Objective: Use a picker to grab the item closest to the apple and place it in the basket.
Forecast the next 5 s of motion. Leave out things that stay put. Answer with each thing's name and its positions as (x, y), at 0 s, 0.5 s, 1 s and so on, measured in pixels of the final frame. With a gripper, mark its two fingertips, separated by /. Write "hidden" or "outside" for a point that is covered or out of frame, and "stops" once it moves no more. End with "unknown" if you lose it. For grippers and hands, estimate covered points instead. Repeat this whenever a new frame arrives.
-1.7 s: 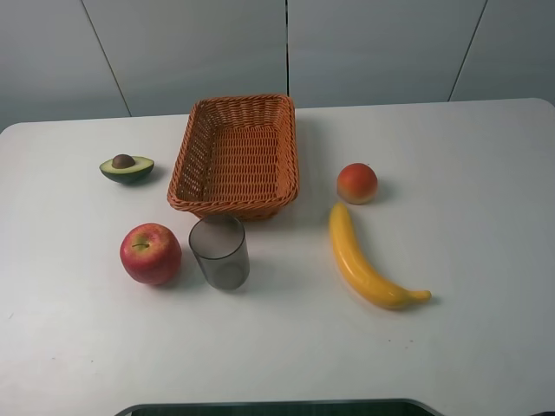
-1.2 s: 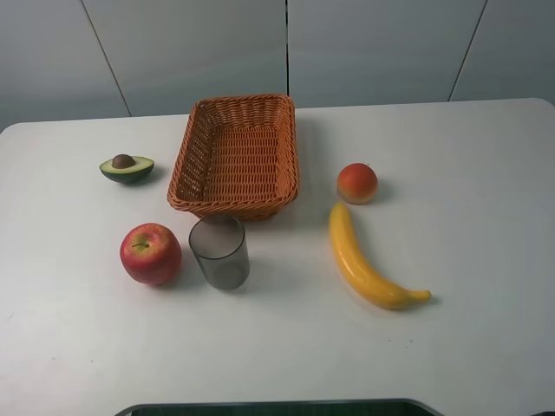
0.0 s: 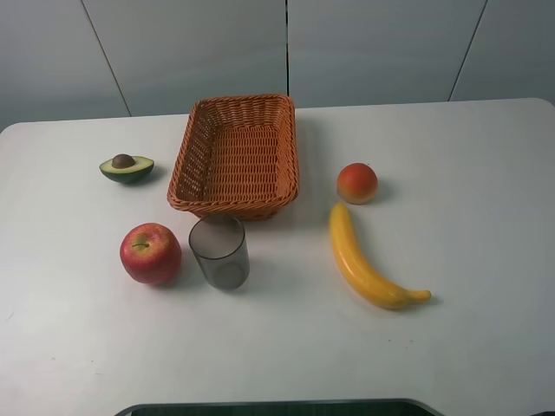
translucent gray cup: (220, 252) (220, 252) (220, 252) (220, 252) (220, 252) (220, 252) (220, 252) (220, 252) (220, 250) (225, 224) (228, 154)
black robot gripper: outside outside (139, 237)/(203, 225) (165, 289)/(205, 276) (193, 310)/(218, 296) (212, 316)/(227, 300) (223, 321)/(232, 302) (224, 321)/(231, 287) (225, 319)/(231, 282) (231, 288)/(238, 250) (243, 205)/(248, 172)

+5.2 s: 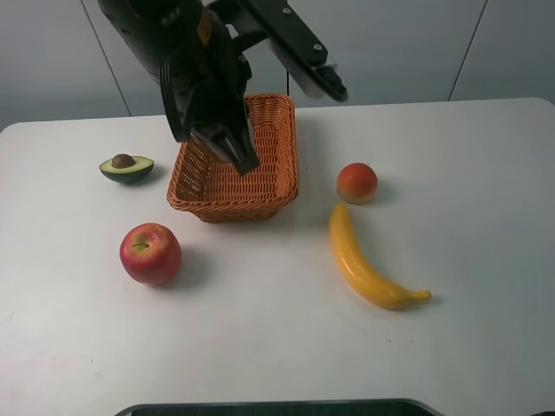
translucent gray cup: (224, 123) (181, 82) (197, 106) (214, 130) (222, 142) stops
black robot gripper: (249, 169)/(249, 140) (199, 91)/(222, 75) (215, 113)/(237, 98) (230, 135)/(252, 121) (232, 148)/(258, 139) (221, 125)/(251, 125) (164, 77)/(206, 85) (23, 48)/(93, 52) outside outside outside

